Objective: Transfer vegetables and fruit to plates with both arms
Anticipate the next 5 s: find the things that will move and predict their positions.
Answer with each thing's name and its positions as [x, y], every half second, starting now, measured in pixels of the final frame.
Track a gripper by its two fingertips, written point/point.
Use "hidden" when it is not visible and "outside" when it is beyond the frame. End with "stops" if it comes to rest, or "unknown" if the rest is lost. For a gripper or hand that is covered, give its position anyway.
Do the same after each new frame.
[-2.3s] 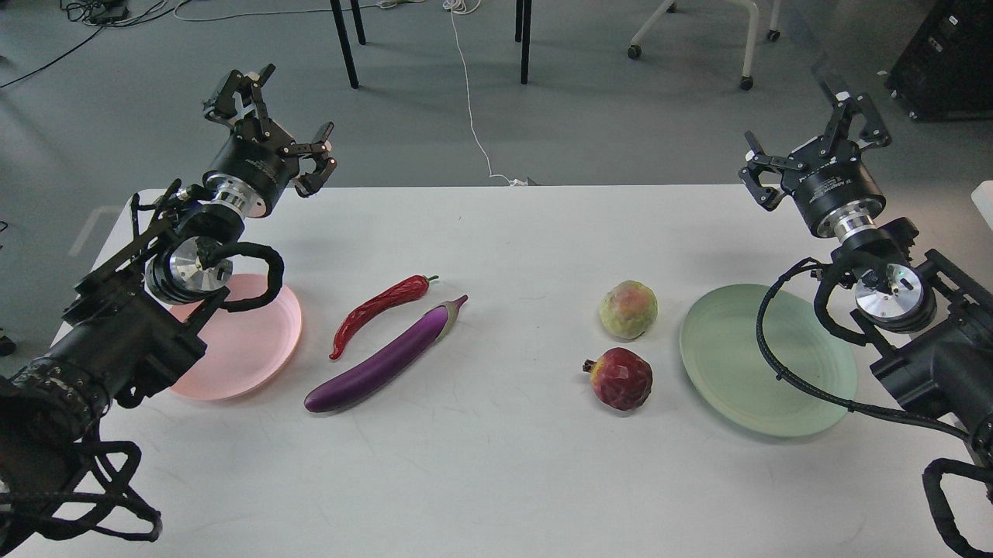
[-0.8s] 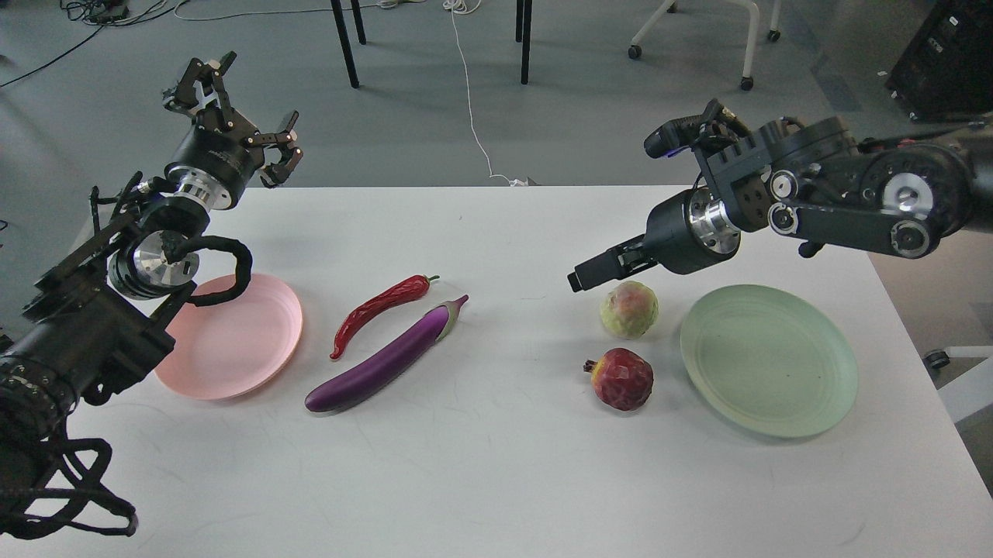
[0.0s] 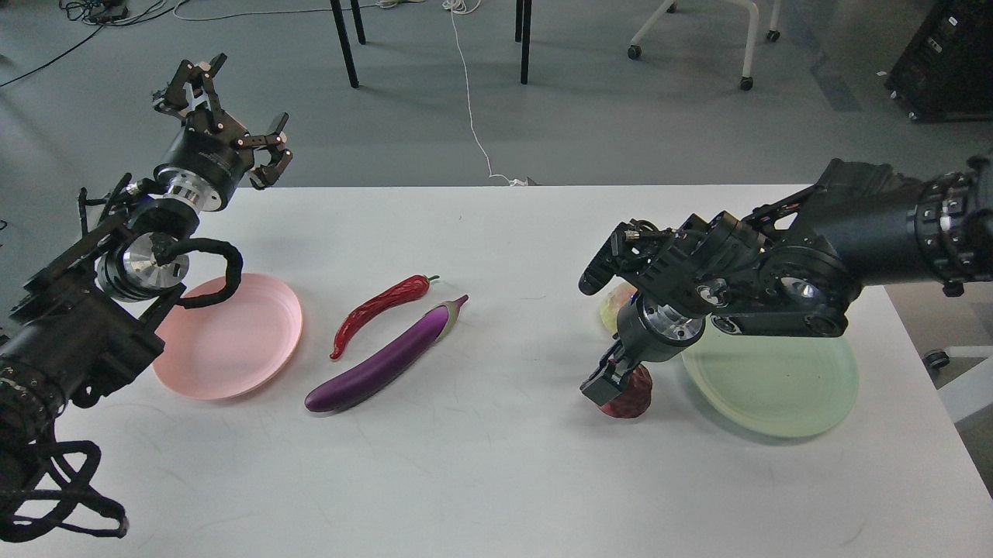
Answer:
dark red pomegranate: [622, 386] [668, 388] [731, 389] [782, 390] [764, 392] stops
green-pink peach: [628, 310] [628, 310] [628, 310] [628, 310] [628, 310] [628, 310] [627, 310] [628, 301] [726, 292] [761, 329] [766, 335]
robot's left gripper: [226, 60]/[284, 113] [216, 60]/[275, 114] [211, 60]/[270, 113] [216, 62]/[275, 115] [219, 63]/[277, 116] [215, 62]/[274, 115] [210, 62]/[269, 116] [210, 63]/[269, 117] [204, 63]/[263, 117] [209, 64]/[268, 118] [221, 64]/[274, 120]
robot's right gripper: [587, 393]/[617, 348] [592, 401]/[611, 374] [650, 341]/[674, 315] [746, 398]/[788, 366] [683, 358]/[726, 325] [596, 310]/[636, 272] [611, 323]/[645, 289] [608, 317]/[630, 295] [718, 303]/[746, 280] [741, 346]/[787, 314] [678, 227]/[728, 205]

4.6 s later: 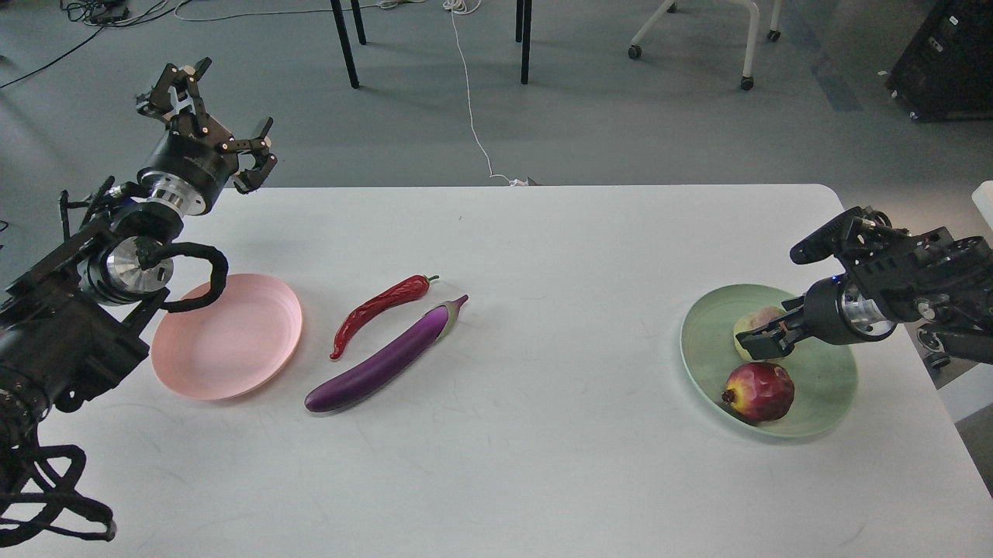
long purple eggplant: [388, 358] [388, 358] [388, 358] [388, 358] [388, 358] [388, 358] [388, 355] [256, 331] [192, 331] [207, 338] [218, 342]
robot's left gripper: [209, 64]/[268, 118] [226, 59]/[277, 117] [347, 3]/[356, 69] [504, 214]/[465, 201] [521, 369]/[496, 322] [446, 346]/[421, 308] [418, 351]/[413, 345] [308, 266]/[301, 263] [226, 307]/[203, 302] [263, 271]/[231, 262] [386, 268]/[362, 247]
robot's right gripper: [739, 345]/[785, 313] [669, 201]/[720, 185] [722, 9]/[740, 62] outside/[803, 40] [925, 89]/[847, 133] [906, 110]/[832, 153] [900, 110]/[827, 153] [915, 87]/[839, 132] [907, 90]/[831, 134] [915, 94]/[839, 138] [920, 95]/[844, 140]

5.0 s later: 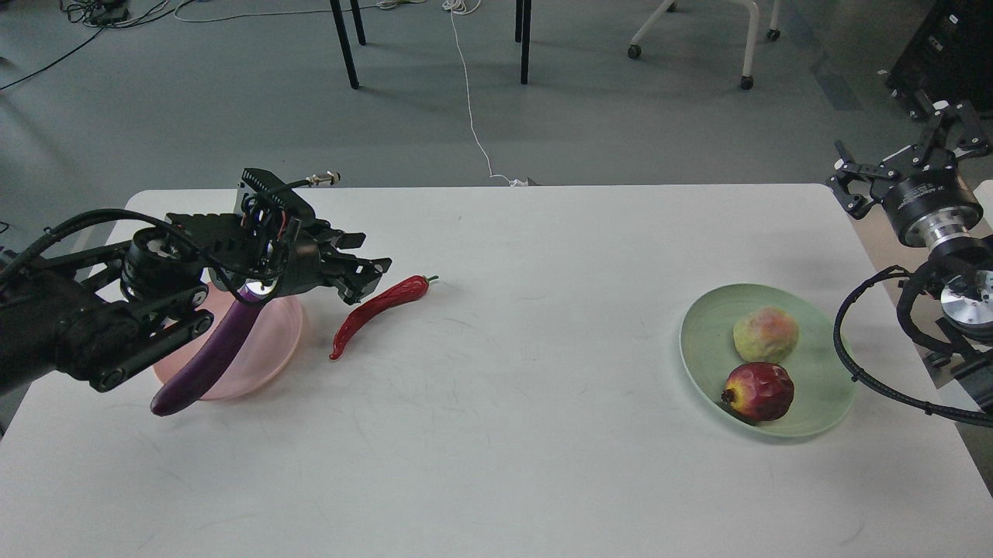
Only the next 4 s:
red chili pepper: [379, 310] [381, 310] [387, 309] [322, 308] [274, 319] [270, 336] stops
robot's left gripper: [387, 274]/[364, 252] [382, 314]/[363, 296] [377, 316]/[374, 313] [335, 297]/[331, 292] [262, 337]/[251, 327] [257, 348]/[220, 319] [275, 153]/[243, 181] [221, 12]/[264, 80] [207, 48]/[269, 101]
robot's right gripper: [921, 96]/[845, 140] [922, 100]/[846, 144] [922, 99]/[846, 143] [921, 98]/[845, 142] [921, 99]/[845, 143] [921, 100]/[845, 144] [933, 85]/[855, 130] [943, 41]/[859, 89] [890, 102]/[813, 134]

